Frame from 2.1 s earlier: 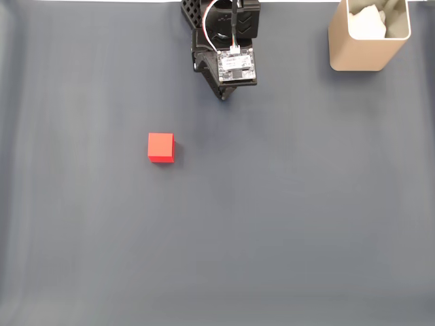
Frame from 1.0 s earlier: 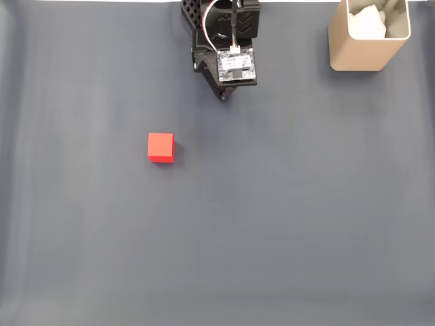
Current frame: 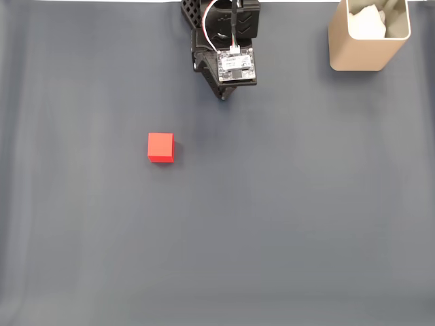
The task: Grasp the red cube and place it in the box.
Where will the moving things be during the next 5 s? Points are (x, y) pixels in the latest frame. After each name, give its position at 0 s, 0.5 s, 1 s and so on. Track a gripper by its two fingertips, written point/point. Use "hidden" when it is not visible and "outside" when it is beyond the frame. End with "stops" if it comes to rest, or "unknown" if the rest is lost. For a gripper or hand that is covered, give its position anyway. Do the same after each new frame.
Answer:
black robot gripper: (222, 99)/(225, 100) (222, 99)/(225, 100) (220, 103)/(224, 104) (219, 112)/(223, 114) (222, 114)/(227, 115) (224, 106)/(229, 107) (195, 99)/(201, 102) (165, 96)/(170, 99) (150, 97)/(165, 103) (142, 106)/(179, 118) (139, 114)/(188, 129)

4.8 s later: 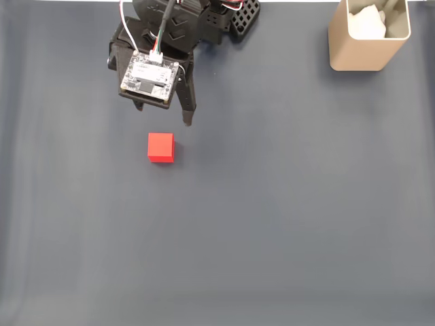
black robot gripper: (140, 111)/(188, 126) (137, 118)/(188, 134) (139, 124)/(186, 140) (141, 131)/(190, 145) (144, 138)/(193, 150) (146, 137)/(194, 149) (144, 140)/(192, 152) (140, 144)/(189, 157) (146, 144)/(195, 156) stops

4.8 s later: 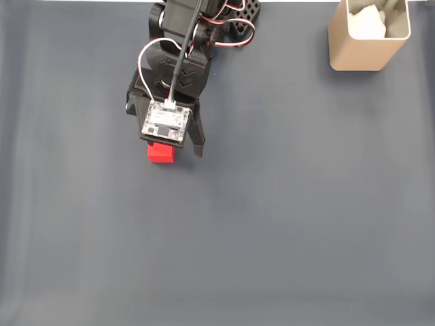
black robot gripper: (151, 145)/(200, 157) (143, 147)/(191, 160) (137, 148)/(185, 162) (140, 147)/(187, 160) (142, 146)/(188, 160) (144, 147)/(191, 160) (145, 148)/(191, 161) (145, 150)/(187, 162) (145, 150)/(173, 160) (145, 148)/(173, 157) (158, 134)/(188, 140)

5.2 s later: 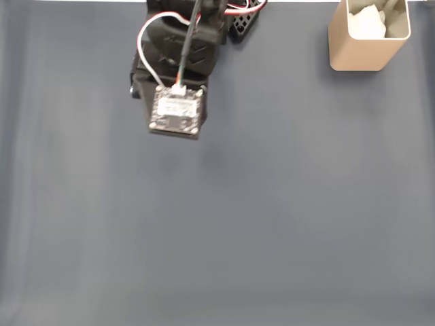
red cube: hidden (228, 107) (279, 94) (319, 78) (355, 61) (377, 42) (385, 22) (397, 7) (400, 5) (404, 2) (405, 2)
black robot gripper: (163, 128)/(194, 133) (210, 115)/(246, 116) (261, 108)/(298, 92) (304, 94)/(335, 71) (343, 80)/(369, 50) (366, 61)/(389, 31) (378, 41)/(395, 11) (392, 25)/(404, 0) (397, 20)/(407, 0) (402, 14)/(410, 0) (406, 10)/(413, 0)

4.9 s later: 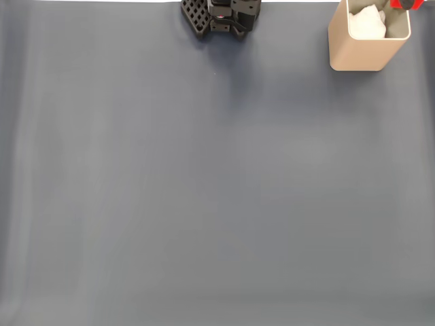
red cube: (406, 0) (397, 8) (375, 21) (362, 29) stops
black robot gripper: (406, 10)/(413, 0) (403, 11)/(414, 0) (399, 11)/(414, 0) (398, 11)/(414, 0) (398, 11)/(413, 0) (395, 17)/(408, 0) (370, 45)/(381, 24) (317, 95)/(326, 84) (264, 145)/(271, 143) (230, 141)/(237, 142) (217, 127)/(223, 129)

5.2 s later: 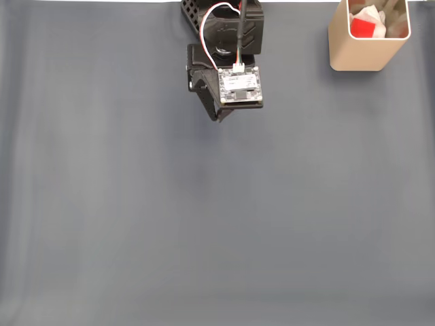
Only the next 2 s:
black robot gripper: (214, 121)/(220, 122) (211, 114)/(216, 116) (213, 111)/(217, 113) (217, 104)/(221, 106) (221, 99)/(224, 100)

